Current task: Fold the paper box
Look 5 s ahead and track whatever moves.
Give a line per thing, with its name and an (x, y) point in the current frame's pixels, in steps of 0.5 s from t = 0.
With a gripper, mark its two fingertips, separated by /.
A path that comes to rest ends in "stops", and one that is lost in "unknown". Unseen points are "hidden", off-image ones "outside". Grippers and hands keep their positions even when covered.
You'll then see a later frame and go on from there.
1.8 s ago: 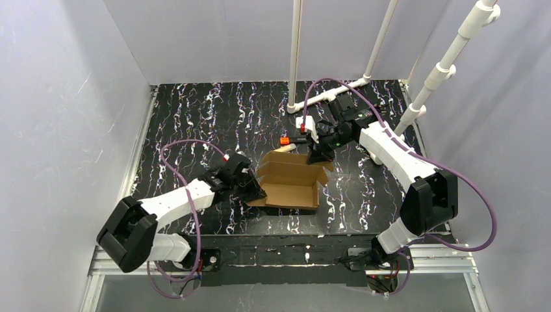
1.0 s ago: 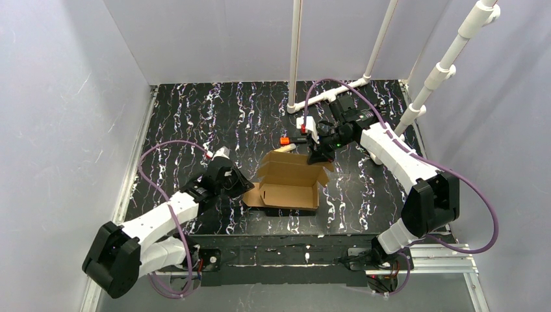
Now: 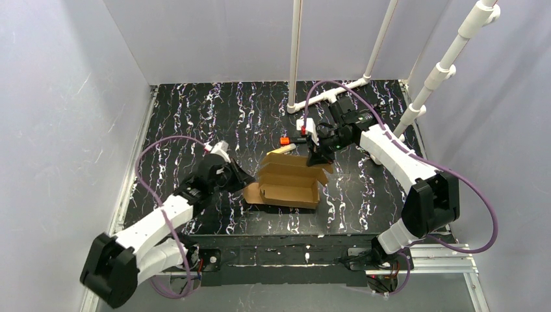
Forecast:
robot's left gripper: (254, 178)/(254, 178) (242, 193)/(244, 192) (247, 193)/(247, 193) (251, 187)/(251, 187) (251, 184)/(251, 184) (252, 184)/(252, 184) (254, 181)/(254, 181) (259, 178)/(261, 178) (258, 183)/(263, 181) (249, 175)/(256, 174) (253, 182)/(261, 180)
robot's right gripper: (307, 164)/(307, 164) (307, 165)/(307, 165) (307, 166)/(307, 166) (304, 164)/(304, 164) (302, 160)/(302, 160) (298, 160)/(298, 160) (297, 163)/(297, 163) (296, 165)/(296, 165) stops

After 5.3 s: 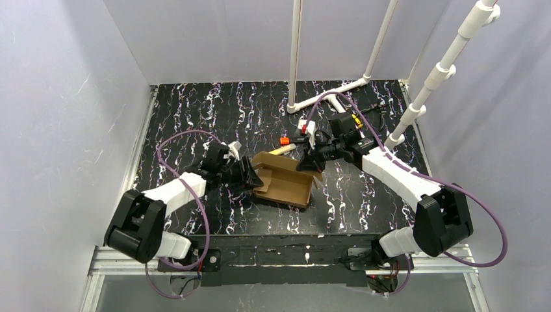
brown cardboard box: (285, 179) (286, 180) (287, 180) (287, 179) (287, 177) (287, 177) (286, 176) (286, 171) stops
robot's left gripper: (255, 186)/(262, 184) (260, 188)/(262, 188) (257, 186)/(257, 186) (251, 183)/(260, 183) (254, 176)/(265, 176) (255, 174)/(266, 174) (260, 171)/(264, 172) stops
robot's right gripper: (297, 168)/(297, 168) (294, 172)/(294, 172) (294, 171)/(294, 171) (294, 169)/(294, 169) (294, 168)/(294, 168) (292, 169)/(292, 169) (293, 166)/(293, 166) (294, 157)/(295, 155) (294, 152)/(297, 147) (293, 153)/(293, 153) (292, 153)/(292, 153)

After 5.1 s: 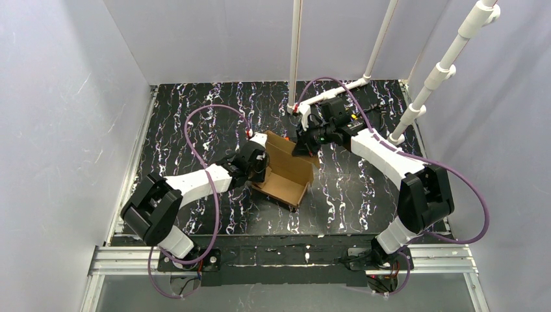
robot's left gripper: (259, 171)/(264, 173) (261, 172)/(262, 172) (260, 172)/(262, 172) (256, 175)/(262, 176) (256, 176)/(256, 176) (252, 175)/(259, 177) (255, 171)/(259, 171) (255, 170)/(260, 172) (255, 171)/(260, 172) (239, 177)/(262, 180) (248, 185)/(260, 186)

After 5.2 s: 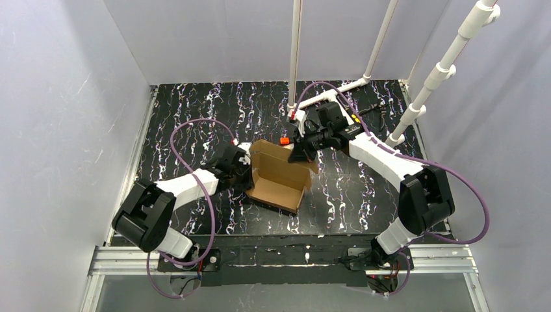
robot's left gripper: (253, 184)/(253, 184) (246, 183)/(252, 184) (245, 180)/(253, 182) (253, 179)/(253, 179) (245, 176)/(255, 177) (240, 174)/(253, 175) (250, 182)/(253, 183) (251, 182)/(252, 182) (243, 181)/(254, 183) (249, 176)/(256, 177) (253, 175)/(254, 175)

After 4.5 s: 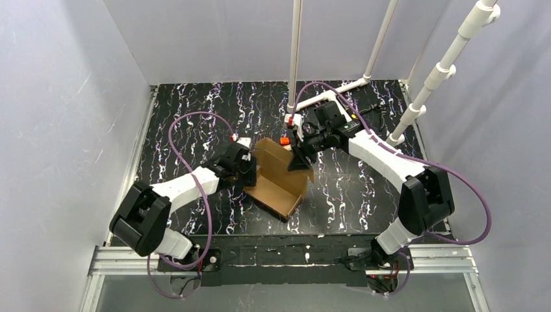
brown cardboard box: (277, 178) (277, 178) (278, 177) (277, 180) (279, 180) (280, 179) (281, 179) (271, 172) (257, 162) (250, 155) (250, 153)
robot's left gripper: (245, 178)/(255, 180) (252, 175)/(254, 175) (255, 174)/(255, 174) (247, 176)/(253, 179) (241, 169)/(259, 173) (230, 175)/(250, 173) (235, 176)/(252, 174) (228, 179)/(245, 176) (216, 180)/(235, 177) (216, 179)/(237, 175) (224, 179)/(243, 175)
robot's right gripper: (287, 170)/(289, 161) (287, 170)/(289, 161) (287, 171)/(288, 162) (288, 173)/(290, 163) (298, 176)/(299, 154) (321, 172)/(321, 147) (301, 171)/(304, 155) (285, 156)/(286, 155) (249, 145)/(249, 138) (270, 136)/(273, 111) (309, 155)/(313, 135)

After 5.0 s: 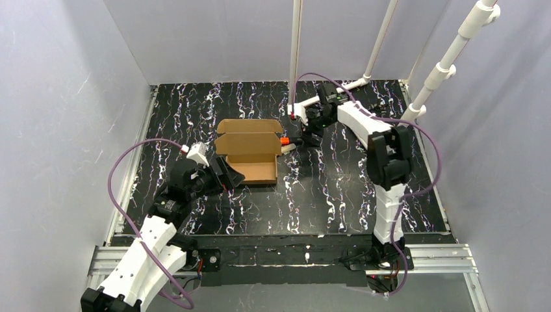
black marker with orange cap: (294, 140) (294, 139) (294, 138) (294, 138) (297, 142) (302, 149) (296, 157) (266, 167) (249, 169) (251, 162) (251, 162)
robot's left gripper: (225, 180)/(243, 177) (226, 182)/(244, 178) (229, 181)/(247, 178) (238, 180)/(253, 178) (239, 182)/(254, 179) (241, 181)/(255, 178) (243, 180)/(256, 178) (234, 181)/(249, 179) (229, 186)/(245, 182) (230, 187)/(246, 183) (221, 185)/(240, 181)
robot's right gripper: (303, 147)/(303, 130) (299, 144)/(299, 134) (306, 149)/(306, 149) (309, 152)/(311, 141) (301, 146)/(304, 136) (299, 140)/(300, 137) (317, 155)/(319, 150) (267, 163)/(268, 157) (267, 170)/(269, 154) (300, 168)/(305, 153) (288, 159)/(293, 146)

